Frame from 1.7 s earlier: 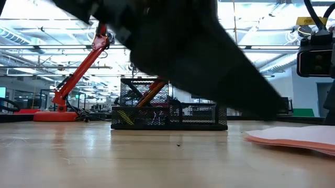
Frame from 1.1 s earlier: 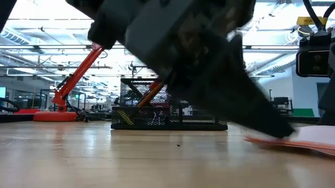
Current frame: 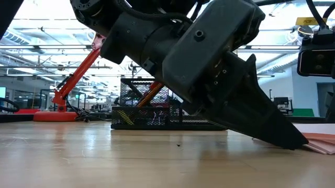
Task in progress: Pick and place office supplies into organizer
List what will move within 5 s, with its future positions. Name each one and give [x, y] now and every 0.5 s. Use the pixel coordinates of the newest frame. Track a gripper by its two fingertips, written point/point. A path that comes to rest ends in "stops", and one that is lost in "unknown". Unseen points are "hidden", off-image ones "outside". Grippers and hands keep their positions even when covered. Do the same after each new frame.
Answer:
pink sticky note pad: [307, 138] [308, 132] [310, 127] [275, 94] [217, 63] [210, 75] [205, 84] [201, 91] [201, 94] [202, 97] [200, 93]
robot's left gripper: [296, 145]/[306, 148] [295, 142]/[305, 144] [295, 140]/[305, 143] [235, 140]/[232, 148] [227, 140]/[223, 151] [219, 147]/[213, 159] [221, 145]/[215, 156] [221, 145]/[216, 156] [223, 143]/[218, 154] stops
robot's right gripper: [329, 113]/[326, 131] [325, 115]/[322, 130] [323, 121]/[323, 122] [289, 86]/[289, 87] [228, 60]/[228, 61] [222, 71]/[222, 71] [208, 73]/[208, 73] [209, 89]/[209, 89] [206, 85]/[206, 85] [211, 95]/[211, 95] [209, 92]/[209, 92]

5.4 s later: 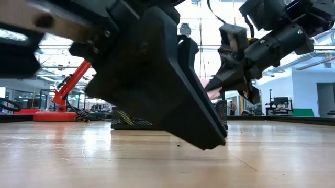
pink sticky note pad: [199, 90] [203, 69] [230, 22] hidden hidden hidden hidden hidden hidden hidden hidden
robot's left gripper: [224, 140]/[221, 150] [284, 61]/[293, 62] outside outside outside outside outside outside outside outside outside
robot's right gripper: [208, 90]/[208, 90] [216, 65]/[216, 66] [253, 11]/[253, 12] outside outside outside outside outside outside outside outside

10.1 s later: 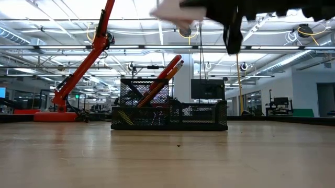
pink sticky note pad: [179, 10] [197, 48] [201, 78] [202, 91] [202, 93] [197, 98] [194, 102] [192, 102] [194, 110] [195, 115] [197, 121]
robot's right gripper: [183, 5]/[183, 6] [197, 52]/[197, 52] [201, 77]/[201, 77] [203, 90]/[203, 90] [202, 90]/[202, 90] [200, 95]/[200, 95] [195, 103]/[195, 103] [199, 113]/[199, 114] [195, 105]/[195, 110] [195, 91]/[195, 95] [196, 78]/[195, 82]

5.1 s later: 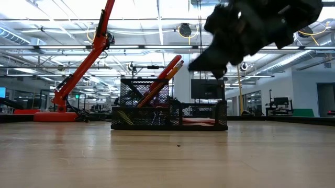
robot's left gripper: outside outside outside outside outside outside outside outside [71, 13]/[71, 13] [66, 16]/[66, 16] [76, 30]/[73, 29]
robot's right gripper: [193, 67]/[192, 71] [191, 7]/[191, 7] outside outside outside outside outside [265, 5]/[265, 5] [263, 23]/[263, 23] [260, 34]/[260, 34] [260, 33]/[260, 33]

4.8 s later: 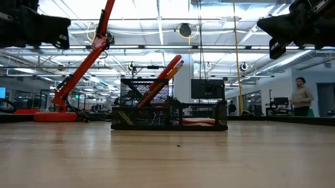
robot's left gripper: [68, 21]/[68, 20] [77, 31]/[74, 29] stops

